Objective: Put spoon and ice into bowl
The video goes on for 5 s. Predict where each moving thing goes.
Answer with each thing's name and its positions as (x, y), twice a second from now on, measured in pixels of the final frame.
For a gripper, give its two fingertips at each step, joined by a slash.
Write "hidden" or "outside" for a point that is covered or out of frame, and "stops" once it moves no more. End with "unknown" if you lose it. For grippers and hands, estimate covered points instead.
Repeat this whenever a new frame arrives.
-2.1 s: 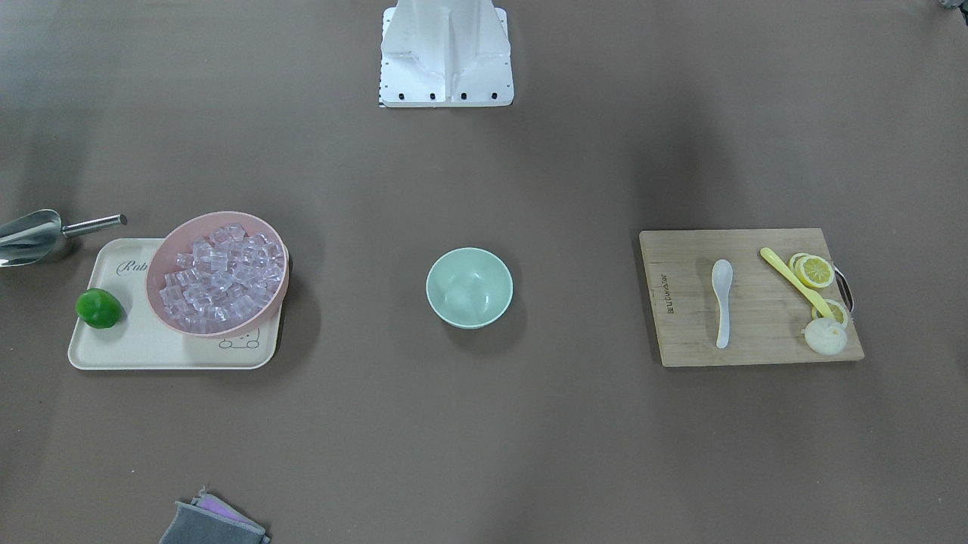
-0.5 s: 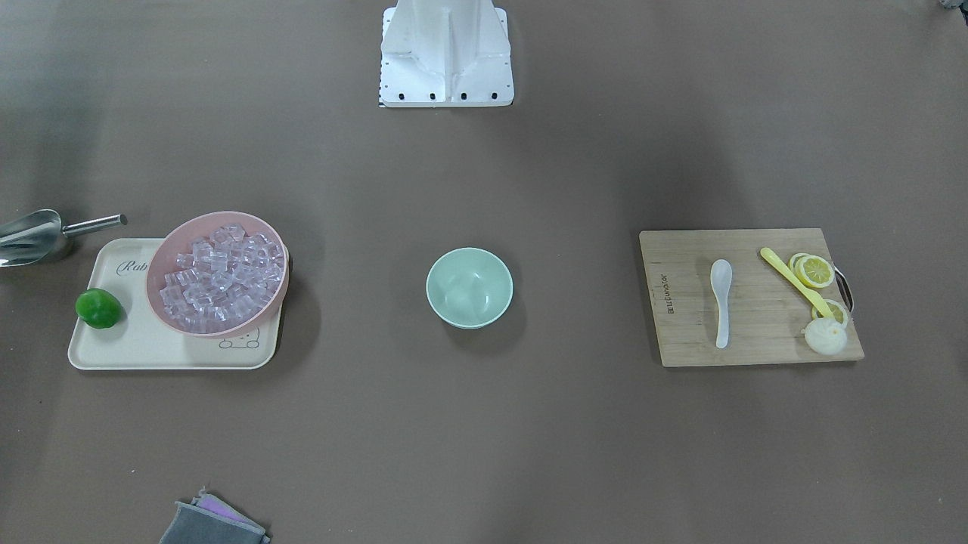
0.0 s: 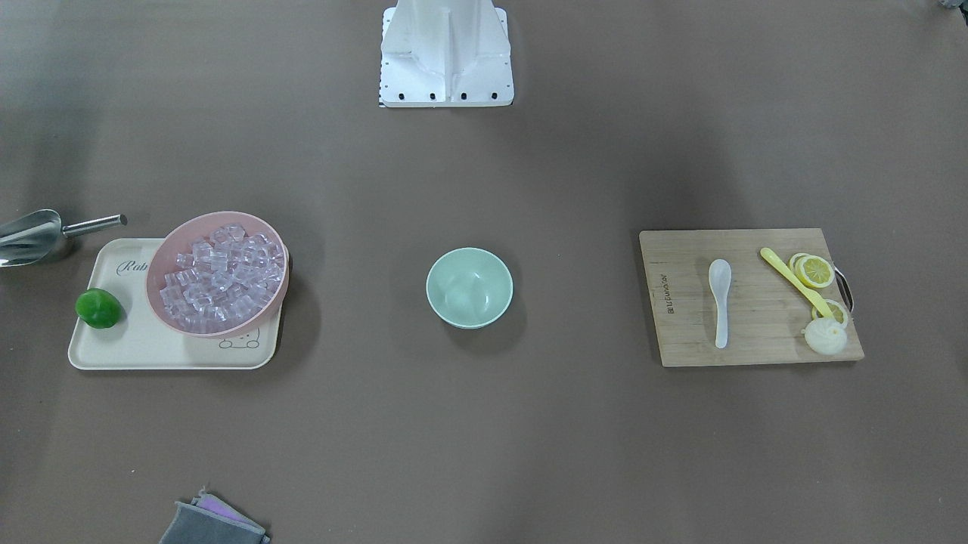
white ceramic spoon: (721, 299) (721, 299) (721, 299) (721, 299) (721, 299) (721, 299) (706, 298) (664, 293) (621, 289) (567, 288) (507, 288)
robot's left gripper: outside outside/(949, 237) (874, 279)/(818, 257) (787, 288)/(733, 279) (758, 300)/(705, 294) (737, 319)/(700, 314) (724, 322)/(707, 319) (710, 316)/(701, 314) (639, 309)/(630, 309) (556, 302)/(548, 303) (499, 302)/(492, 304)
robot's right gripper: outside outside (35, 228)/outside (155, 253)/(91, 258) (185, 256)/(122, 259) (186, 257)/(123, 259) (186, 256)/(123, 259) (187, 256)/(124, 259) (200, 260)/(138, 262) (226, 274)/(167, 270) (250, 277)/(192, 270)

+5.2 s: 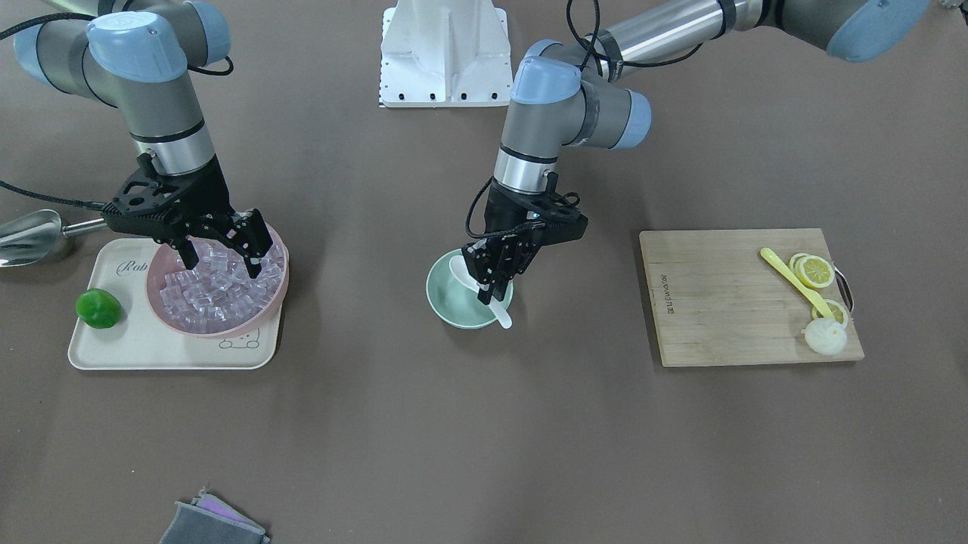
robot's left gripper: (491, 302)/(482, 304) (524, 263)/(474, 262) (652, 261)/(599, 251) (688, 267)/(635, 255) (688, 268)/(635, 256) (687, 268)/(634, 257) stops
robot's right gripper: (254, 276)/(196, 269) (255, 280)/(198, 271) (242, 284)/(193, 277) (237, 283)/(196, 277) (228, 280)/(190, 274) (218, 273)/(179, 268) (224, 267)/(185, 262) (233, 263)/(194, 258) stops

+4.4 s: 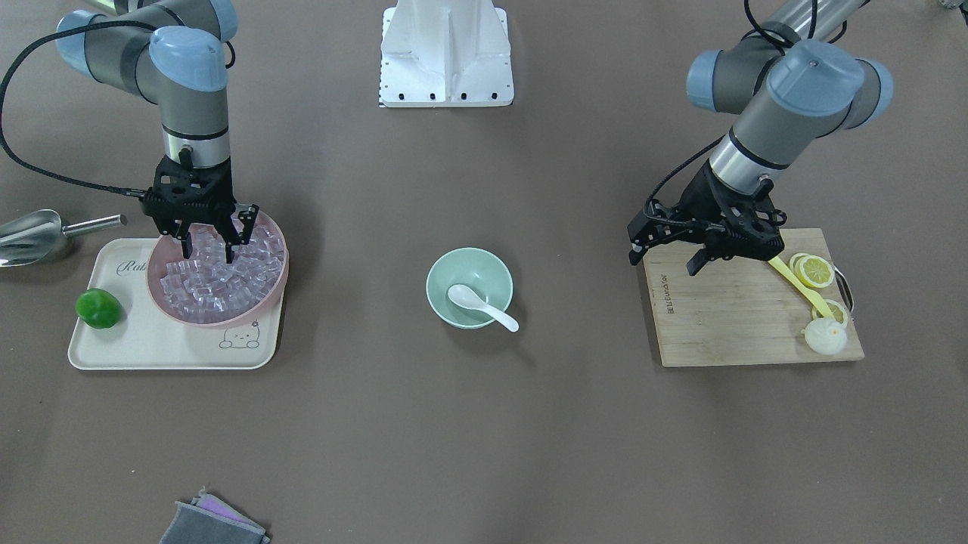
clear ice cube: (209, 246) (210, 245) (212, 243) (213, 242) (210, 252) (234, 256) (269, 256) (320, 257) (402, 259) (448, 261) (463, 272)
robot's left gripper: (685, 273)/(632, 263) (684, 274)/(631, 264) (684, 275)/(632, 265) (685, 275)/(632, 265) (684, 275)/(632, 265) (700, 275)/(645, 263) (821, 292)/(757, 274) outside/(933, 290) outside outside outside
robot's right gripper: (229, 262)/(190, 257) (229, 259)/(193, 255) (229, 259)/(197, 255) (226, 256)/(205, 254) (219, 262)/(203, 261) (244, 270)/(226, 270) (294, 267)/(276, 268) (353, 268)/(336, 268) (411, 269)/(395, 270) (458, 272)/(443, 271) (481, 265)/(437, 263)

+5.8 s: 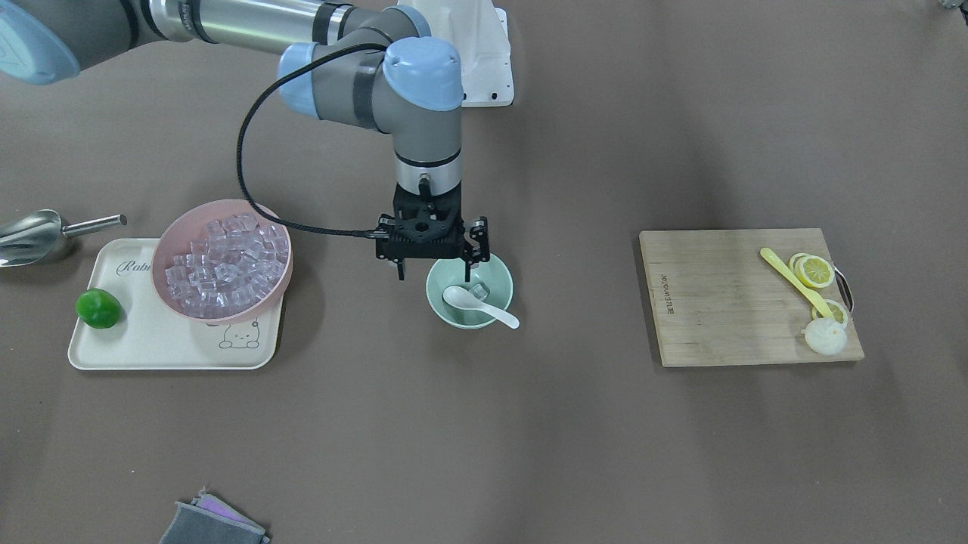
robot's right gripper: (455, 282)/(395, 281) (346, 302)/(279, 305) (155, 311)/(76, 322) outside outside outside outside outside stops

